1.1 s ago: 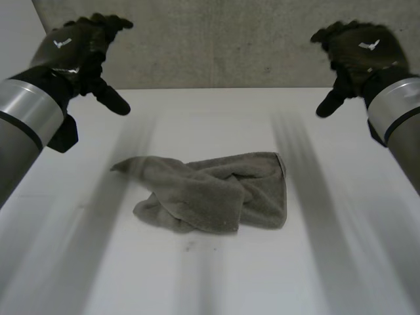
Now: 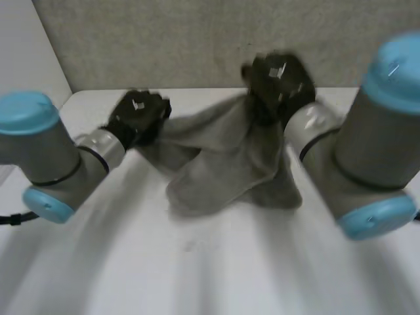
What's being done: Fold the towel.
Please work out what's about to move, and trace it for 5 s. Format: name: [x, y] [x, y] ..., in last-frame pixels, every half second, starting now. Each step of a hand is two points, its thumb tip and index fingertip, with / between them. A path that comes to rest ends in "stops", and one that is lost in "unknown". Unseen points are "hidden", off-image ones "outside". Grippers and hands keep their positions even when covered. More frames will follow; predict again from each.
gray towel: [224, 156] [206, 128] [178, 148] [174, 148] [207, 59] [217, 146] [219, 165] [218, 171] [219, 169] [219, 166] [219, 163]
left robot hand: [152, 139]/[164, 123] [129, 83]/[138, 64] [110, 53]/[121, 39] [89, 51]/[100, 38] outside [125, 156]/[130, 146] [112, 206]/[121, 188] [95, 224]/[111, 200] [98, 223]/[113, 203] [100, 203]/[108, 192] [95, 188]/[102, 181]
right robot hand: [256, 113]/[248, 89] [259, 104]/[249, 74] [271, 191]/[261, 145] [253, 158]/[252, 144] outside [304, 175]/[294, 159] [318, 195]/[307, 180] [322, 201]/[312, 187] [323, 202]/[313, 188] [323, 203]/[313, 189] [329, 196]/[317, 181]

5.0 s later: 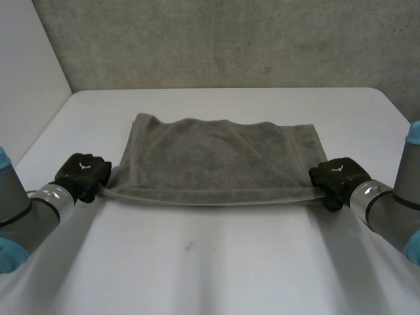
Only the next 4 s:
gray towel: [219, 164] [224, 146] [229, 165] [214, 78] [224, 138] [225, 172] [233, 192] [231, 173] [231, 176]
left robot hand: [97, 192]/[104, 184] [37, 108]/[48, 97] [97, 119]/[103, 110] [91, 84]/[99, 72] [99, 140]/[105, 131] [85, 196]/[92, 187] [90, 199]/[99, 189] [116, 151]/[125, 134] [113, 160]/[136, 110]
right robot hand: [326, 199]/[315, 185] [392, 110]/[374, 90] [336, 110]/[328, 97] [329, 100]/[317, 89] [329, 183]/[317, 159] [356, 215]/[340, 199] [372, 204]/[351, 188] [329, 146]/[319, 127] [346, 159]/[333, 110]

